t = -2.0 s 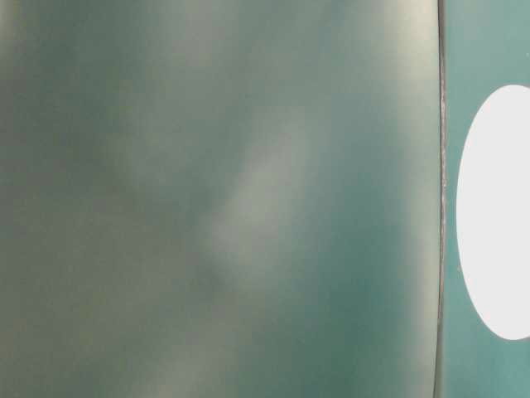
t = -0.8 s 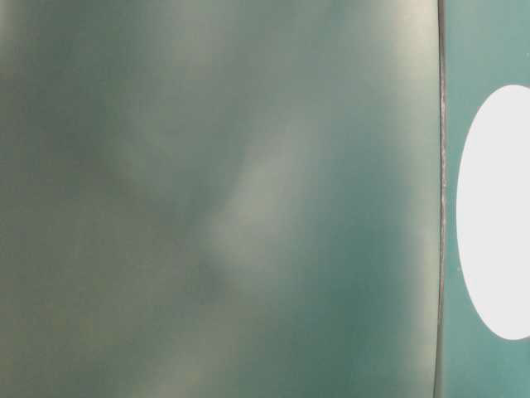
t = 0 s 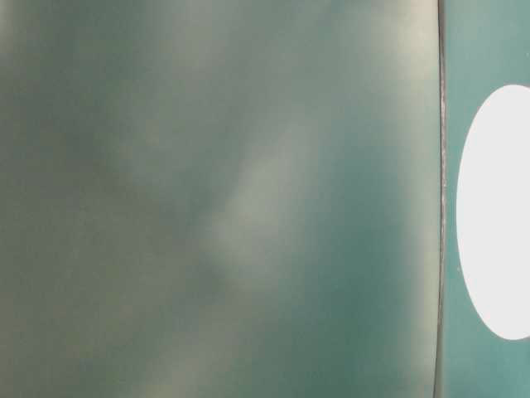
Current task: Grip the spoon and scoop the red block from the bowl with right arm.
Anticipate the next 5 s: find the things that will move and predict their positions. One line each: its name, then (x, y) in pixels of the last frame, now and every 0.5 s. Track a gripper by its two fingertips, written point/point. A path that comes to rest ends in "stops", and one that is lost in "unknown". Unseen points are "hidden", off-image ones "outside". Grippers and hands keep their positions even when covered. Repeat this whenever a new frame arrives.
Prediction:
red plastic spoon: hidden hidden hidden hidden hidden hidden hidden hidden hidden (369, 35) (314, 61)

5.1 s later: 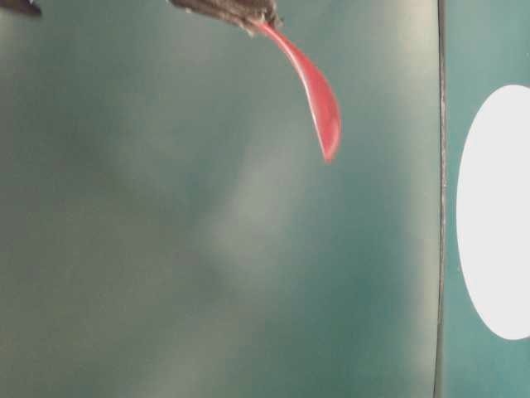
red plastic spoon: (301, 66) (400, 119) (451, 152) (371, 131) (378, 18) hidden hidden hidden hidden hidden hidden
black robot gripper: (272, 21)/(260, 28) (367, 84)/(357, 90) (435, 99)/(425, 104) (356, 99)/(346, 105) outside outside outside outside outside outside outside

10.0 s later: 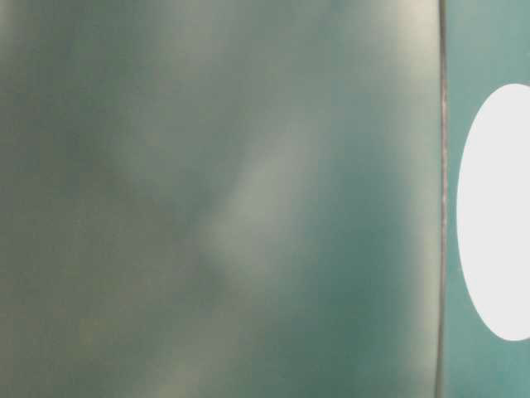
red plastic spoon: hidden hidden hidden hidden (473, 62) (341, 80) (275, 125) (367, 134) (435, 129) (465, 129) (495, 129)
black robot gripper: outside outside outside outside outside (313, 13)/(302, 20) (258, 65)/(249, 71) (331, 89)/(324, 98) (392, 95)/(388, 107) (428, 101)/(424, 113) (464, 107)/(461, 119)

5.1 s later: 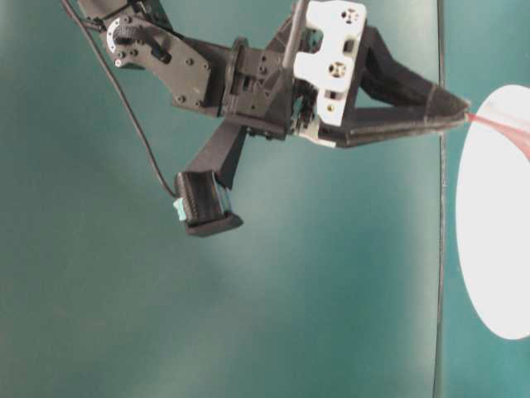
red plastic spoon: (499, 129) (503, 175) (503, 186) (489, 196) (474, 207) (455, 216) (421, 213) (425, 184) (420, 153) (383, 166) (317, 184)
small red-orange block: hidden hidden hidden hidden hidden (480, 288) (430, 274) (425, 241) (420, 214) (386, 226) (320, 247)
black robot gripper: (469, 108)/(465, 120) (471, 153)/(468, 165) (471, 163)/(467, 175) (453, 169)/(449, 179) (435, 174)/(431, 184) (415, 177)/(411, 186) (394, 168)/(388, 176) (407, 137)/(399, 144) (402, 103)/(394, 111) (365, 116)/(355, 125) (299, 138)/(290, 145)

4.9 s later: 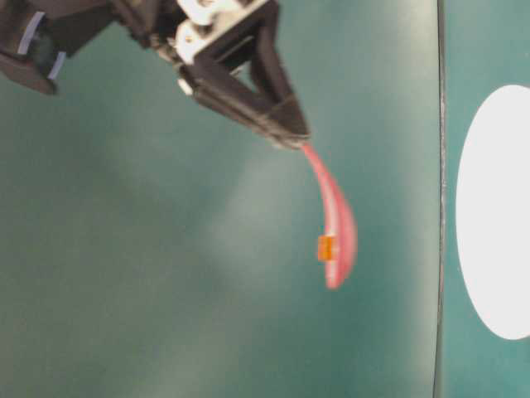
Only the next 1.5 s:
red plastic spoon: (325, 186) (270, 177) (274, 175) (278, 172)
small red-orange block: (330, 248) (269, 239) (273, 237) (277, 235)
black robot gripper: (308, 139)/(299, 147) (251, 128)/(243, 136) (254, 126)/(246, 134) (257, 124)/(249, 133)

